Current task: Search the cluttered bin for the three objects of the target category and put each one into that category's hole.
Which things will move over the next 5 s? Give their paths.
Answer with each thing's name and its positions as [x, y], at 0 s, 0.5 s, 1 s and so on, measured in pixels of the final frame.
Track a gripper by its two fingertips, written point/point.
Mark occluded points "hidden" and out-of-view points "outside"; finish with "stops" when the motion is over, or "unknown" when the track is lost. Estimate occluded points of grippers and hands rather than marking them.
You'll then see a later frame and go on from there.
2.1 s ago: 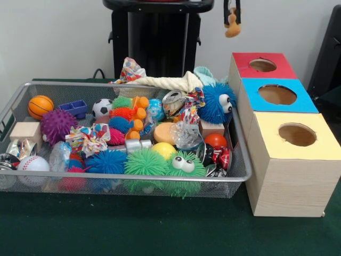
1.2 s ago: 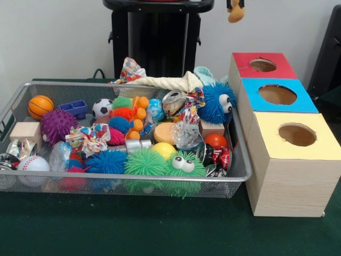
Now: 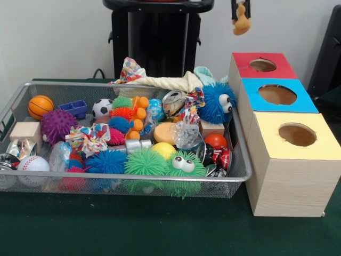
small tan plush animal: [242, 21] [233, 33] [222, 42] [213, 43] [212, 36] [222, 47] [235, 60] [257, 54] [269, 50] [269, 50] [272, 57]
gripper: [240, 15]/[237, 16] [233, 25]/[231, 25] [224, 36]/[221, 36] [214, 39]/[211, 39] [210, 32]/[208, 32] [218, 38]/[215, 38] [234, 57]/[231, 57] [256, 50]/[253, 51] [265, 46]/[262, 47] [266, 46]/[263, 47] [267, 50]/[265, 51]

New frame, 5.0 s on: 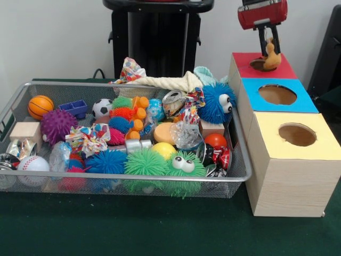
small tan plush animal: [272, 57] [271, 60] [269, 62] [264, 64] [266, 61] [265, 60] [266, 56] [266, 59] stops
gripper: [269, 53]/[266, 54] [268, 61]/[265, 62] [265, 62]/[262, 62] [259, 63]/[257, 64] [269, 63]/[252, 65] [269, 58]/[252, 59] [261, 41]/[244, 42] [257, 29]/[240, 31] [245, 27]/[245, 27] [245, 24]/[245, 24] [258, 21]/[258, 21]

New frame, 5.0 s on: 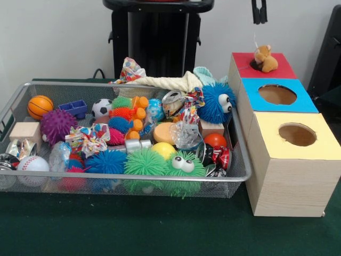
small tan plush animal: [266, 59] [266, 59] [266, 59] [266, 60] [267, 60] [267, 59] [267, 60] [265, 61] [264, 65] [263, 67] [263, 67]
gripper: [258, 21]/[258, 21] [263, 24]/[263, 24] [258, 36]/[258, 36] [254, 45]/[254, 45] [257, 46]/[257, 46] [259, 45]/[259, 45] [259, 45]/[259, 45] [256, 48]/[256, 48] [247, 58]/[247, 58] [248, 63]/[248, 63] [247, 63]/[247, 63]

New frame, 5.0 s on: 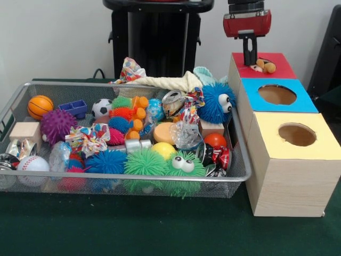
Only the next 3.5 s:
gripper: [247, 63]/[247, 63] [247, 63]/[247, 63] [247, 64]/[247, 64] [247, 63]/[247, 63] [243, 57]/[243, 57] [248, 30]/[248, 30] [257, 24]/[257, 24] [254, 26]/[254, 26]

